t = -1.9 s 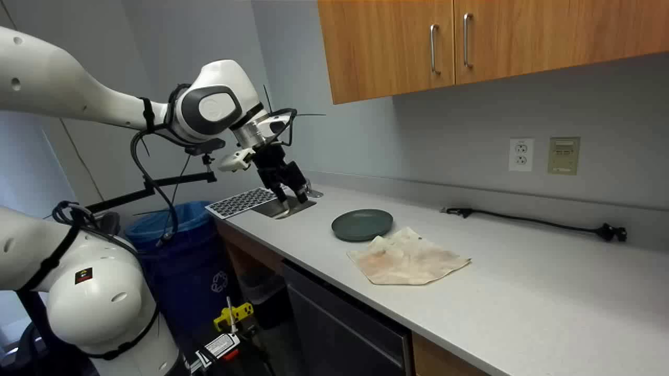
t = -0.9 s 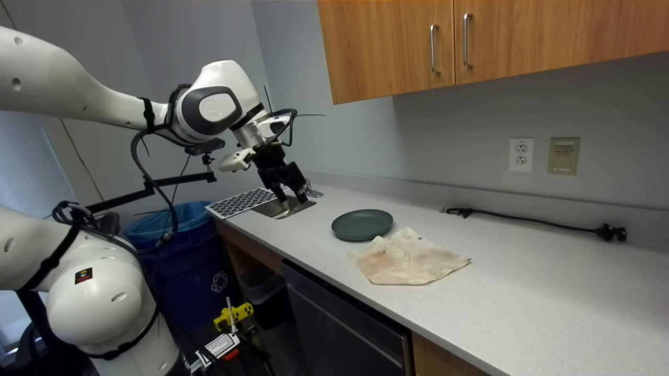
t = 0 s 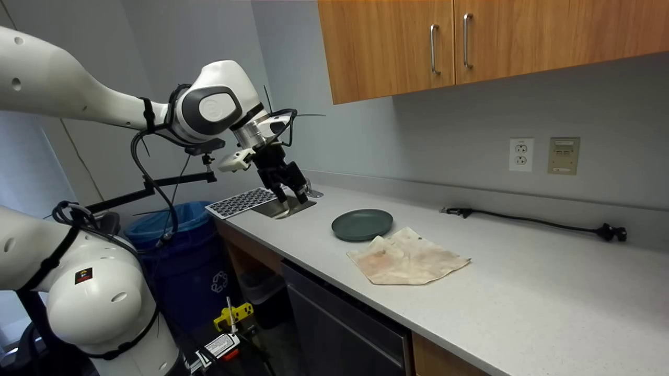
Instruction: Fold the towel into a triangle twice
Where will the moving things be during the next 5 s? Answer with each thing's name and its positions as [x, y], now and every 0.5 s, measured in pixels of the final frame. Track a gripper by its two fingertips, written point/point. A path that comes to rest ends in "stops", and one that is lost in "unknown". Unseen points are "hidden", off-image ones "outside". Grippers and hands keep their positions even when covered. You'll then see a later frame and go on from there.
gripper: [304, 201]/[286, 201] [304, 201]/[286, 201] [304, 201]/[286, 201] [304, 201]/[286, 201] [315, 196]/[296, 196] [332, 195]/[312, 195] [334, 200]/[313, 200] [342, 221]/[321, 221] [345, 228]/[324, 227] [346, 231]/[325, 229] [353, 239]/[331, 238]

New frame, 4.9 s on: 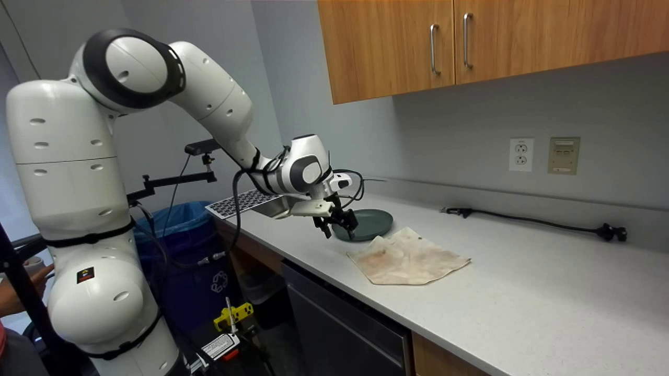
stained beige towel: [407, 259] [407, 259] [407, 259] [407, 259] [405, 259] [401, 258] [388, 260] [372, 262] [374, 263] [381, 263] [386, 263]
gripper: [352, 238]/[330, 237] [357, 244]/[335, 242] [358, 251]/[337, 247] [359, 255]/[338, 251] [357, 254]/[344, 252] [353, 253]/[350, 252] [337, 254]/[335, 254] [321, 246]/[319, 245] [349, 246]/[347, 246] [375, 247]/[372, 248] [396, 242]/[394, 244]

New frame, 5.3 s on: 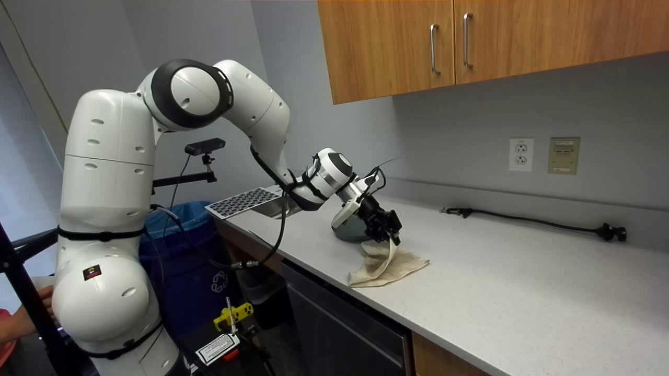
gripper: [400, 244]/[398, 245] [410, 243]/[408, 244] [414, 240]/[407, 246] [405, 242]/[390, 249] [404, 241]/[385, 247] [402, 241]/[381, 245] [402, 241]/[381, 244] [406, 225]/[386, 230] [399, 230]/[378, 234] [393, 247]/[375, 247] [387, 267]/[382, 267]

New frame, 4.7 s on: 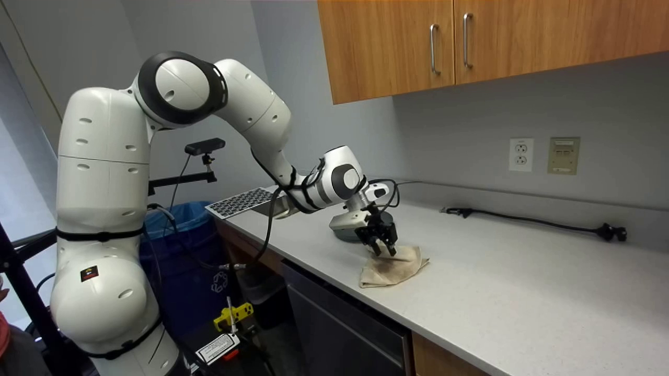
stained beige towel: [392, 264] [392, 264] [398, 267] [413, 274] [422, 278] stops
gripper: [393, 254]/[379, 254] [383, 267]/[382, 267] [386, 268]/[384, 268] [405, 277]/[404, 277] [419, 278]/[411, 280] [416, 247]/[396, 255] [408, 240]/[385, 246] [408, 245]/[385, 248] [414, 254]/[395, 251] [408, 261]/[398, 257] [406, 257]/[404, 256]

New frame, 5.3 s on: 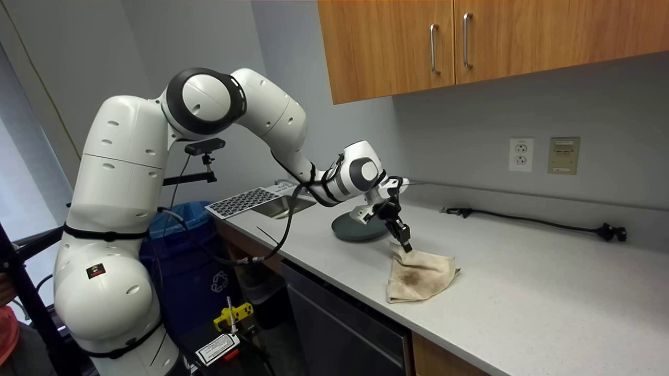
gripper: [409, 250]/[409, 250] [414, 245]/[414, 245] [416, 249]/[416, 249] [424, 246]/[423, 245] [429, 239]/[422, 237] [424, 229]/[413, 228] [411, 236]/[399, 235] [401, 245]/[386, 247] [403, 249]/[387, 252] [403, 251]/[387, 254] [414, 269]/[394, 271]

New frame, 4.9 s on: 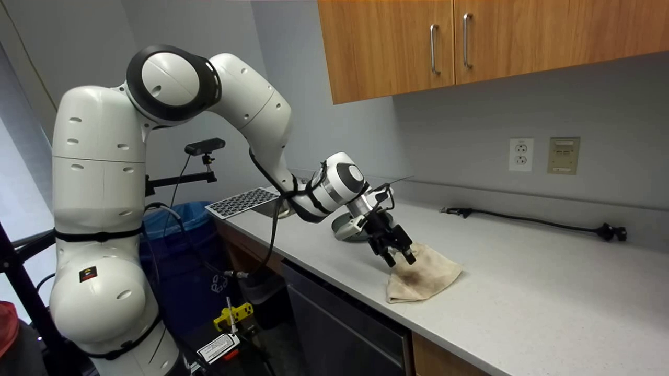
stained beige towel: [421, 272] [421, 272] [421, 272] [421, 272] [419, 272] [421, 280] [422, 289] [410, 273] [393, 267] [391, 275] [390, 275]
gripper: [412, 262]/[394, 265] [412, 286]/[390, 284] [401, 294]/[379, 288] [395, 296]/[378, 290] [391, 294]/[387, 292] [391, 305]/[389, 305] [397, 304]/[395, 304] [395, 254]/[393, 254] [374, 240]/[372, 241] [379, 258]/[377, 258] [383, 258]/[381, 258]

